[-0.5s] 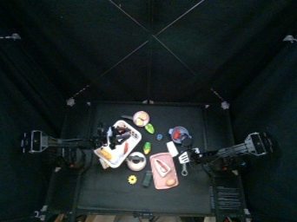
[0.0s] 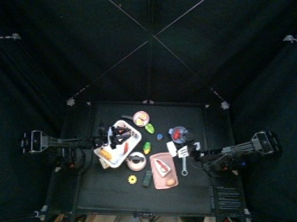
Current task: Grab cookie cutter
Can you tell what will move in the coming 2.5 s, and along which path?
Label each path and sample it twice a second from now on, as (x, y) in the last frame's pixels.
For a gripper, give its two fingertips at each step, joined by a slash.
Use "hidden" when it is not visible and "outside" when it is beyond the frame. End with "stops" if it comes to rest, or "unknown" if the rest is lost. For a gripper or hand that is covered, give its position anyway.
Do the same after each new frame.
white slotted spatula: (188, 150) (193, 147) (197, 145) (198, 144) (196, 143) (195, 142)
robot's left gripper: (128, 129)/(128, 136) (126, 131)/(126, 139) (128, 143)/(126, 153) stops
robot's right gripper: (177, 143)/(185, 140) (183, 141)/(191, 138) (186, 139)/(193, 136) (182, 138)/(189, 136) stops

